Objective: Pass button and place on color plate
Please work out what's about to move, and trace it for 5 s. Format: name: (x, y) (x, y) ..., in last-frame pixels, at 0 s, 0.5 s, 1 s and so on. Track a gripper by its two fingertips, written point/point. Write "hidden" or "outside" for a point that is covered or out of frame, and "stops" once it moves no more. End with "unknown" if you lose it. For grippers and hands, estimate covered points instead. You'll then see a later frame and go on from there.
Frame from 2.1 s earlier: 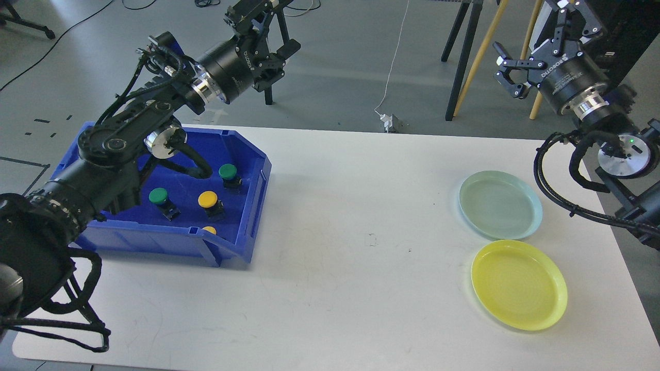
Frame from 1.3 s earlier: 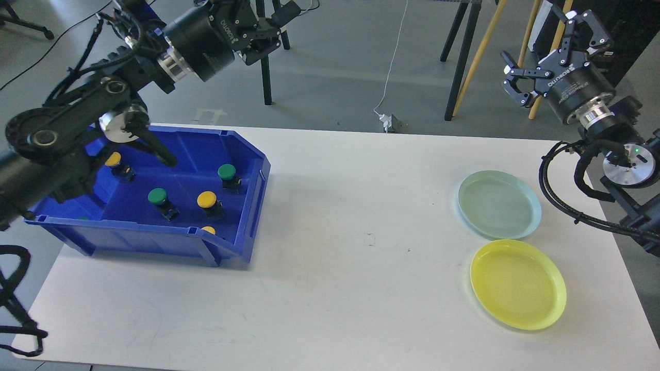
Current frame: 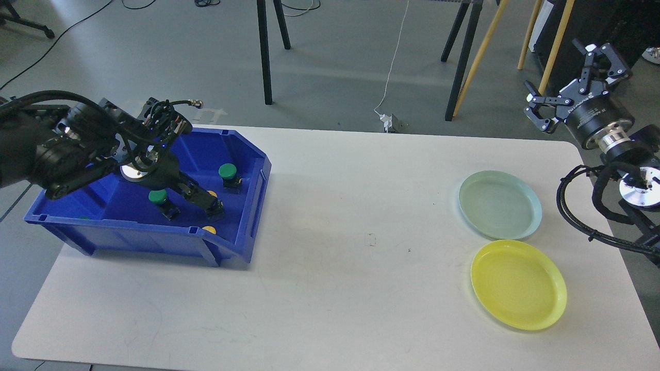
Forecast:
yellow push button: (212, 204) (214, 206) (217, 209) (217, 211) (217, 210) (216, 208) (215, 207) (207, 136) (377, 82) (422, 92) (424, 91)
robot's left gripper: (203, 199)/(175, 178) (222, 207)/(194, 188) (224, 207)/(197, 189) (225, 205)/(198, 187) (225, 203)/(198, 185) (217, 213)/(197, 200) (210, 207)/(209, 206) (195, 141)/(193, 140) (362, 85)/(361, 87) (410, 94)/(408, 96) (411, 93)/(410, 96)
robot's right gripper: (574, 42)/(529, 80) (574, 44)/(529, 82) (574, 47)/(529, 84) (574, 50)/(529, 87) (573, 55)/(529, 92) (572, 60)/(528, 96) (572, 65)/(528, 101) (575, 63)/(531, 99) (558, 61)/(519, 105) (515, 76)/(474, 122) (464, 67)/(433, 113)

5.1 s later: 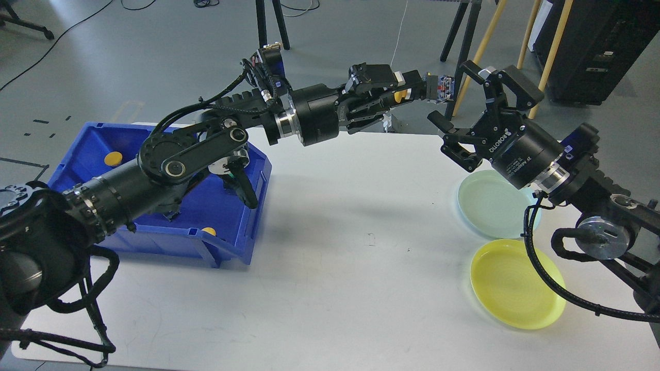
yellow push button: (424, 91) (424, 90) (423, 89) (422, 88) (433, 82) (471, 112) (509, 237) (502, 280) (522, 282) stops
robot's left gripper: (411, 93)/(410, 96) (411, 92)/(410, 95) (410, 92)/(409, 94) (411, 91)/(408, 96) (410, 80)/(399, 107) (398, 67)/(391, 101) (395, 67)/(388, 102) (353, 32)/(345, 68) (213, 91)/(183, 87) (159, 178)/(128, 161) (164, 191)/(133, 177)
robot's right gripper: (461, 66)/(432, 110) (452, 61)/(428, 97) (430, 75)/(418, 96) (425, 84)/(424, 86) (429, 73)/(429, 73) (485, 97)/(485, 97) (503, 256)/(503, 256) (532, 264)/(497, 292) (563, 172)/(517, 197) (586, 105)/(535, 133) (585, 110)/(534, 137)

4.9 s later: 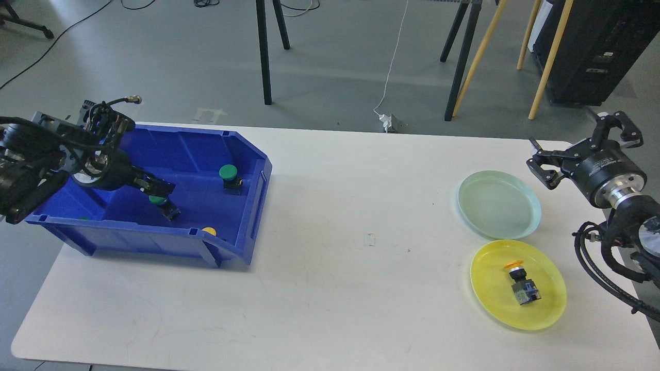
green push button: (164, 204) (164, 204) (164, 204) (167, 201) (197, 142) (349, 78) (406, 96) (411, 101) (409, 102) (408, 102) (422, 105)
robot's left gripper: (164, 188)/(133, 174) (171, 199)/(142, 186) (167, 201)/(144, 191) (156, 202)/(153, 201) (179, 138)/(176, 137) (337, 63)/(334, 65) (395, 103)/(391, 105) (393, 104)/(390, 105) (393, 105)/(389, 107) (390, 104)/(386, 106) (405, 100)/(382, 114)
robot's right gripper: (585, 109)/(534, 137) (584, 113)/(534, 140) (584, 118)/(534, 145) (584, 120)/(534, 147) (588, 115)/(539, 144) (536, 106)/(502, 148) (451, 102)/(430, 151) (433, 85)/(410, 133) (409, 83)/(394, 115) (401, 98)/(401, 99) (412, 97)/(412, 97)

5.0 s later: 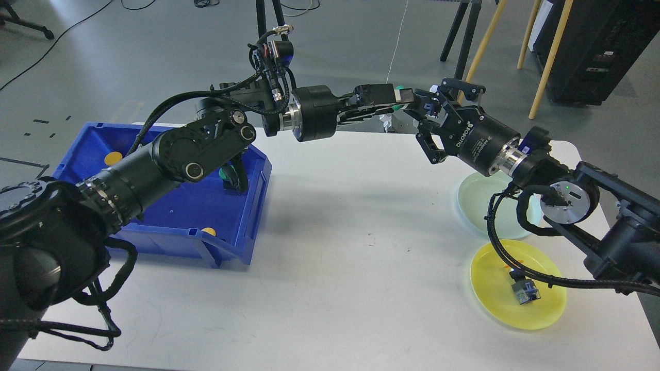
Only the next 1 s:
green push button: (418, 103) (509, 150) (503, 192)
robot's right gripper: (410, 97)/(410, 98) (507, 147)/(507, 148) (522, 182)/(491, 210)

